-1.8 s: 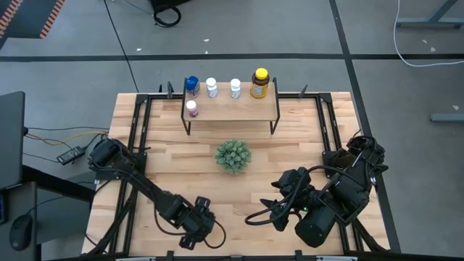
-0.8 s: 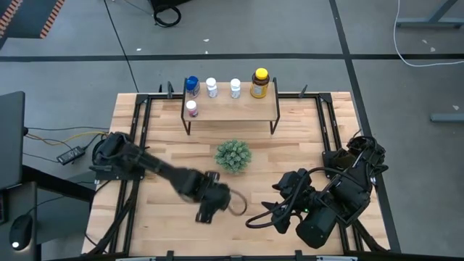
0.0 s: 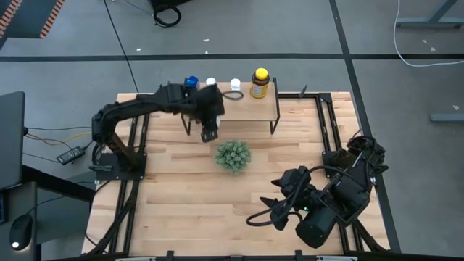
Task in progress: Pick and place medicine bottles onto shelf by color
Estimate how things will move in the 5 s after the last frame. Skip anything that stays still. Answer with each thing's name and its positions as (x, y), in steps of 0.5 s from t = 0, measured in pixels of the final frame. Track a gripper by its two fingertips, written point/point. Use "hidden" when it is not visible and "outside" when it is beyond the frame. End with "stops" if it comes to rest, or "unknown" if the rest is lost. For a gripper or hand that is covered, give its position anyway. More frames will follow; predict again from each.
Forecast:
robot's left gripper: (215, 119)/(217, 129) (213, 102)/(217, 112) (213, 101)/(216, 110) (212, 100)/(216, 109) (211, 101)/(215, 110) (211, 101)/(215, 110) (209, 100)/(214, 110) (207, 96)/(212, 106) (205, 89)/(211, 99) (219, 121)/(221, 132) (213, 154)/(215, 165)
robot's right gripper: (260, 197)/(271, 182) (252, 180)/(264, 167) (249, 173)/(262, 161) (249, 173)/(262, 161) (249, 173)/(262, 161) (249, 175)/(262, 162) (249, 177)/(262, 164) (250, 177)/(262, 163) (242, 164)/(255, 150) (250, 168)/(256, 151) (265, 191)/(270, 176)

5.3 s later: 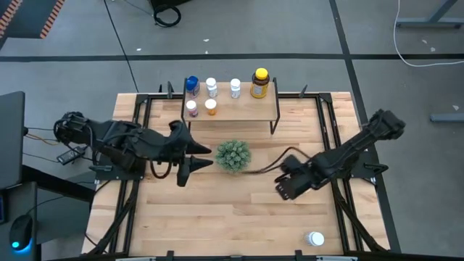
robot's left gripper: (211, 152)/(213, 163) (215, 150)/(216, 160) (214, 150)/(215, 160) (216, 146)/(217, 155) (216, 146)/(217, 155) (216, 147)/(217, 156) (216, 147)/(217, 156) (216, 147)/(217, 156) (214, 138)/(214, 147) (206, 129)/(206, 138) (206, 130)/(206, 139)
robot's right gripper: (281, 186)/(292, 177) (294, 188)/(308, 183) (298, 188)/(314, 184) (297, 189)/(311, 186) (296, 189)/(309, 188) (297, 189)/(308, 188) (297, 188)/(307, 187) (285, 184)/(295, 182) (255, 143)/(263, 138) (236, 120)/(244, 114) (239, 111)/(247, 105)

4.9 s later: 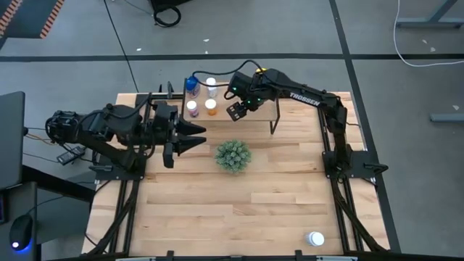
robot's left gripper: (206, 130)/(206, 139) (206, 130)/(206, 139) (206, 130)/(206, 139) (206, 130)/(206, 139) (206, 131)/(206, 139) (206, 131)/(206, 139) (206, 131)/(206, 139) (206, 131)/(206, 140) (201, 131)/(201, 140) (201, 132)/(202, 141) (208, 142)/(211, 150)
robot's right gripper: (239, 112)/(247, 107) (238, 109)/(247, 104) (236, 111)/(245, 106) (234, 111)/(243, 105) (233, 108)/(242, 102) (234, 105)/(244, 99) (245, 125)/(254, 117) (245, 157)/(257, 150) (276, 211)/(289, 205) (310, 244)/(323, 237) (315, 244)/(325, 235)

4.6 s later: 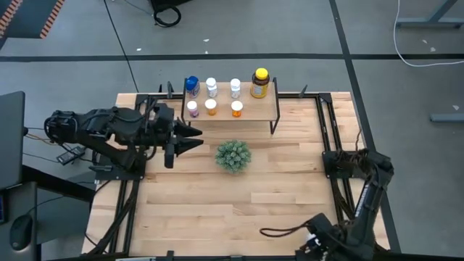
white medicine bottle: (315, 239) (315, 239) (315, 239) (315, 239) (314, 239) (313, 239) hidden hidden (254, 147) (260, 116) (263, 109)
robot's left gripper: (202, 133)/(203, 141) (211, 146)/(213, 155) (216, 155)/(218, 162) (216, 155)/(218, 162) (215, 157)/(218, 164) (213, 163)/(216, 171) (214, 162)/(217, 170) (211, 153)/(211, 161) (180, 132)/(179, 141) (181, 133)/(179, 142) (183, 128)/(182, 136)
robot's right gripper: (314, 245)/(326, 237) (313, 244)/(323, 235) (312, 244)/(321, 235) (311, 246)/(321, 237) (311, 245)/(321, 236) (311, 246)/(321, 238) (308, 247)/(316, 240) (270, 216)/(278, 208) (250, 149)/(259, 144) (255, 116)/(264, 112) (259, 108)/(267, 104)

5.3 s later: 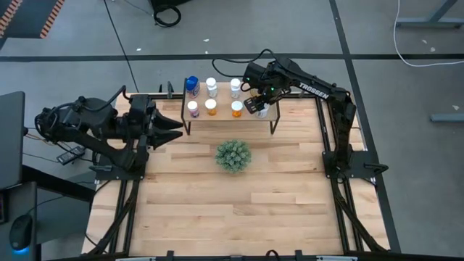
robot's left gripper: (184, 125)/(183, 133) (184, 125)/(183, 133) (184, 125)/(183, 133) (185, 116)/(185, 123) (185, 116)/(185, 123) (179, 126)/(179, 130) (162, 120)/(162, 120) (145, 104)/(145, 104) (160, 116)/(160, 116) (152, 116)/(152, 116) (154, 121)/(154, 121)
robot's right gripper: (259, 108)/(267, 104) (259, 108)/(269, 102) (260, 105)/(272, 99) (265, 107)/(276, 100) (262, 121)/(273, 116) (263, 129)/(268, 126) (267, 127)/(268, 126) (288, 112)/(288, 112) (282, 122)/(283, 122) (283, 129)/(284, 129) (288, 133)/(289, 133)

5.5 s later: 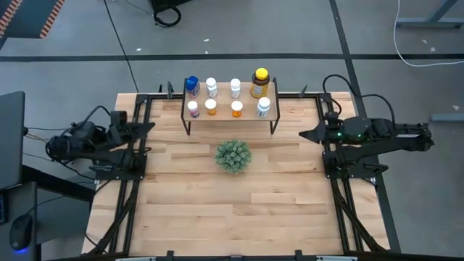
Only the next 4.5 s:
robot's left gripper: (156, 124)/(155, 124) (167, 133)/(167, 133) (176, 140)/(176, 140) (177, 144)/(177, 144) (180, 147)/(180, 148) stops
robot's right gripper: (298, 133)/(298, 134) (295, 140)/(295, 140) (300, 139)/(300, 139) (300, 143)/(300, 143) (303, 143)/(303, 143) (289, 147)/(289, 147) (289, 154)/(289, 154) (291, 151)/(291, 151) (318, 134)/(318, 134) (336, 127)/(336, 127)

